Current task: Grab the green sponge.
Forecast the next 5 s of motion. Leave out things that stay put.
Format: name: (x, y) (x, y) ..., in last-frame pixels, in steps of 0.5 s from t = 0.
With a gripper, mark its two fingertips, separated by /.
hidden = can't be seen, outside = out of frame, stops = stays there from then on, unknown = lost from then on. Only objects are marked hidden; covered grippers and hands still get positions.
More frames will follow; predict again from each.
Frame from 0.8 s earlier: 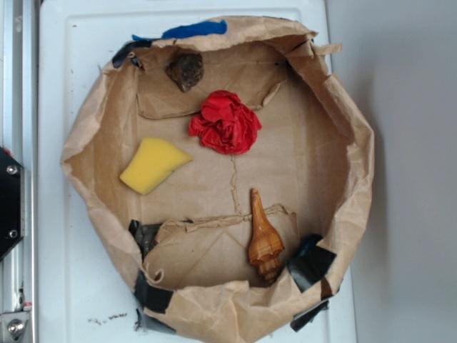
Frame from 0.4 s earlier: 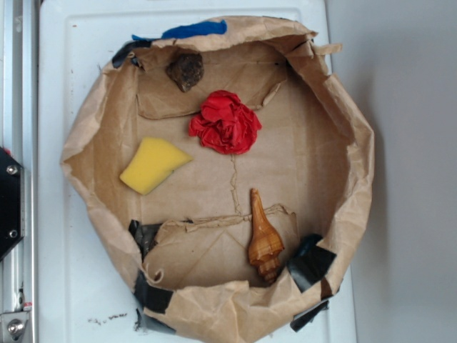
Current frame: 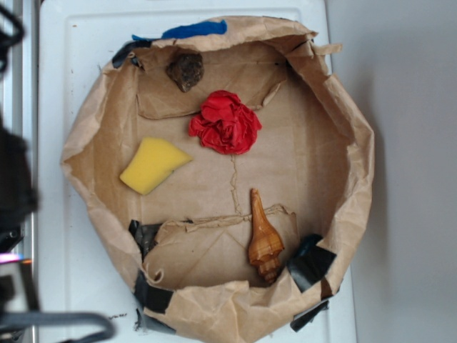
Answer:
robot's right gripper: (5, 149)/(26, 268) (128, 132)/(165, 231) (156, 111)/(195, 193) (156, 111)/(196, 192) (172, 112)/(208, 182) (156, 100)/(194, 163) (161, 110)/(204, 166) (167, 114)/(210, 170) (156, 109)/(198, 163) (130, 127)/(167, 181) (139, 129)/(175, 182)

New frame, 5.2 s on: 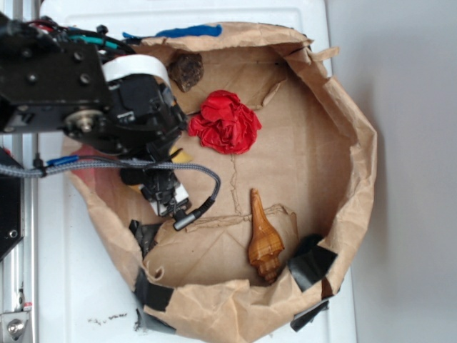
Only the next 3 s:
yellow sponge with green underside: (154, 165) (154, 165) (154, 165) (158, 168) (171, 172) (187, 177) (196, 180)
robot's right gripper: (139, 129)/(175, 181) (140, 129)/(176, 181) (135, 136)/(177, 182) (142, 143)/(184, 186) (156, 150)/(193, 186) (177, 151)/(200, 185) (214, 147)/(229, 195)

